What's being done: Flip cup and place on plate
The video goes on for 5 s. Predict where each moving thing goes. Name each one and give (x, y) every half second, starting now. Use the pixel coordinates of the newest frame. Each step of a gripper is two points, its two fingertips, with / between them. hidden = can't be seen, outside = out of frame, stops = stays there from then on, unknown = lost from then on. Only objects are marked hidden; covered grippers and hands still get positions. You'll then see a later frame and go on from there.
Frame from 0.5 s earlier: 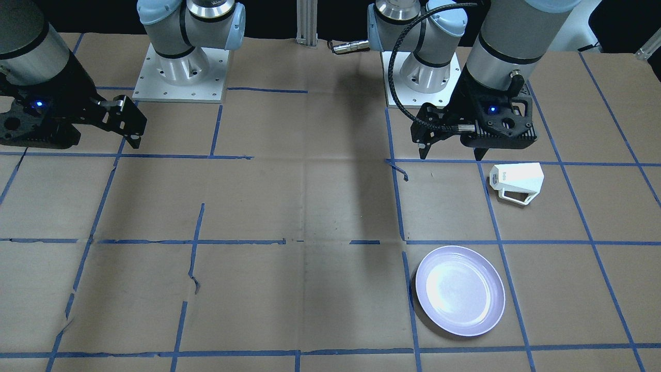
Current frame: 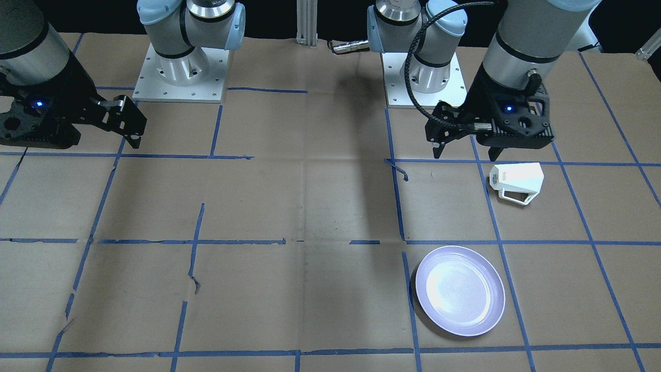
white angular cup: (516, 181) (516, 181) (516, 181) (516, 181) (516, 181) (516, 181) (516, 181) (519, 182) (530, 186) (540, 190) (534, 206)
robot's left gripper: (487, 158)/(437, 156) (547, 155)/(496, 150) (608, 154)/(560, 145) (627, 161)/(589, 147) (605, 173)/(583, 158) (563, 174)/(554, 157) (533, 176)/(532, 159) (525, 171)/(525, 164) (544, 166)/(544, 165) (555, 161)/(554, 160) (524, 190)/(522, 189)

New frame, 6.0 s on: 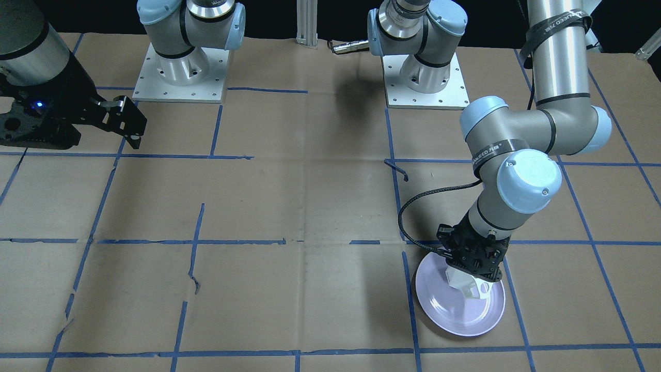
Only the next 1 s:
robot's left gripper: (458, 258)/(456, 257) (453, 262)/(443, 258) (469, 254)/(429, 242)

